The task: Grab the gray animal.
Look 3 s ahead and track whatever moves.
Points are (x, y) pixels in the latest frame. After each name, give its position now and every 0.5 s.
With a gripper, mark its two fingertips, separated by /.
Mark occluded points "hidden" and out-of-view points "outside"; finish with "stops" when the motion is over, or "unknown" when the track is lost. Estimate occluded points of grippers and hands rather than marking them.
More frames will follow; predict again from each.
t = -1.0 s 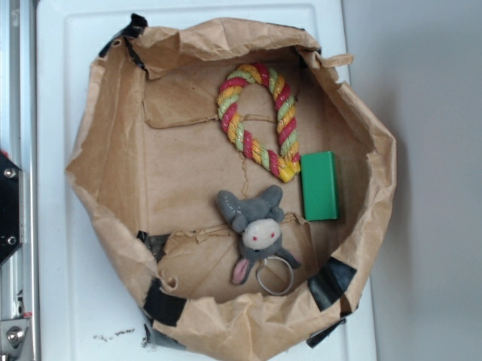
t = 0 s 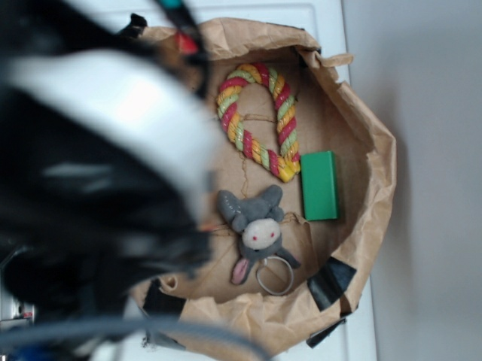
black robot gripper: (72, 222)/(173, 233) (141, 200)/(230, 213) (210, 178)/(286, 192) (234, 179)/(301, 196) (227, 194)/(288, 216) (232, 211)/(272, 225) (241, 194)/(270, 202)

